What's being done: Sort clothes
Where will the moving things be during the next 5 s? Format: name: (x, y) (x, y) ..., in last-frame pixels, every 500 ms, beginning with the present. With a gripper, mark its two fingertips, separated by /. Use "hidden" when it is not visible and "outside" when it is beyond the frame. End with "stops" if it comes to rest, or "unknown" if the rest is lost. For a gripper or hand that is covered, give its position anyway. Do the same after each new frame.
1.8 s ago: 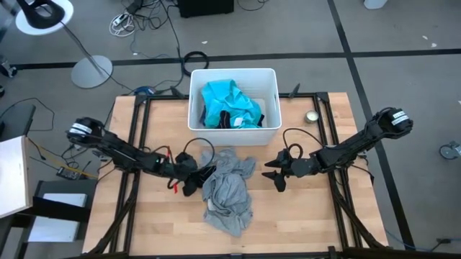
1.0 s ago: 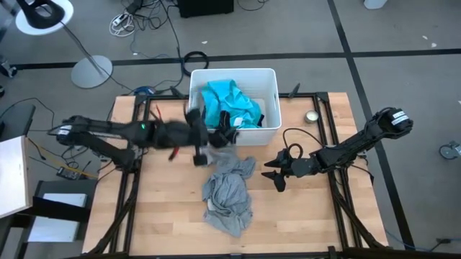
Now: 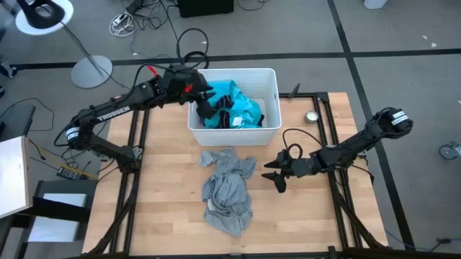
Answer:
gray shirt: (228, 187) (228, 187) (228, 187) (228, 187) (227, 187) (234, 174) (234, 152) (237, 133) (245, 118) (254, 103) (255, 130)
robot's left gripper: (213, 89)/(215, 93) (216, 131)/(217, 137) (206, 151)/(208, 157) (195, 158)/(198, 164) (193, 160)/(195, 165) (190, 156)/(193, 161) (191, 157)/(193, 160) (195, 165)/(196, 168) stops
robot's right gripper: (262, 175)/(264, 166) (262, 175)/(264, 166) (254, 173)/(256, 163) (241, 173)/(242, 163) (241, 166)/(242, 165) (245, 142)/(245, 141) (235, 118)/(235, 117) (232, 76)/(232, 75) outside (250, 22)/(251, 21) (255, 98)/(255, 95)

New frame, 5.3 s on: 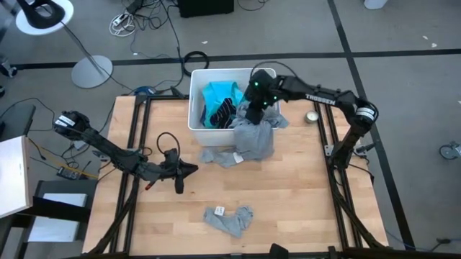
gray shirt: (255, 133) (253, 133) (253, 133) (253, 133) (251, 132) (250, 131) (249, 128) (249, 121) (250, 113) (250, 109) (251, 108)
robot's right gripper: (247, 112)/(249, 107) (245, 115)/(250, 106) (262, 104)/(265, 93) (280, 147)/(285, 137) (266, 158)/(271, 150) (250, 153)/(255, 144) (231, 133)/(232, 132) (233, 88)/(234, 87) (234, 111)/(238, 105) (250, 110)/(255, 101) (260, 157)/(262, 146)

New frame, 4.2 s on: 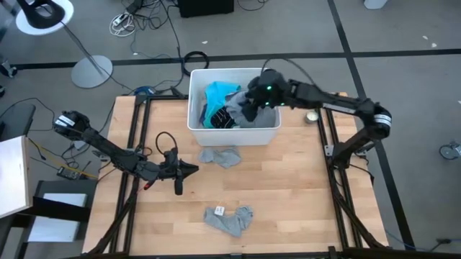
gray sock: (220, 157) (220, 157) (220, 157) (219, 155) (218, 147) (216, 139) (212, 113) (210, 108) (209, 115) (205, 121) (205, 121)
robot's right gripper: (238, 105)/(244, 98) (259, 126)/(263, 116) (251, 169)/(252, 159) (230, 164)/(233, 156) (221, 167)/(222, 164) (218, 155)/(218, 154) (217, 107)/(218, 107) (216, 103)/(217, 101) (224, 101)/(229, 92) (232, 171)/(230, 160) (235, 206)/(232, 197)

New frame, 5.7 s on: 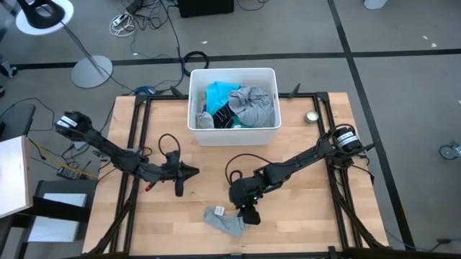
gray sock with white tag: (229, 221) (226, 221) (215, 200) (210, 166) (221, 113) (224, 114) (221, 119) stops
robot's left gripper: (199, 170)/(199, 172) (199, 173)/(199, 174) (198, 177)/(198, 179) (198, 177)/(198, 178) (198, 175)/(198, 177) (197, 171)/(198, 173) (199, 166)/(200, 168) (202, 151)/(202, 152) (190, 148)/(190, 150) (182, 149)/(182, 151) (181, 150)/(181, 152)
robot's right gripper: (238, 216)/(237, 209) (236, 216)/(235, 208) (227, 217)/(227, 212) (212, 167)/(212, 167) (227, 84)/(227, 83) (234, 103)/(236, 99) (270, 113)/(272, 107) (294, 127)/(296, 122) (280, 144)/(281, 139) stops

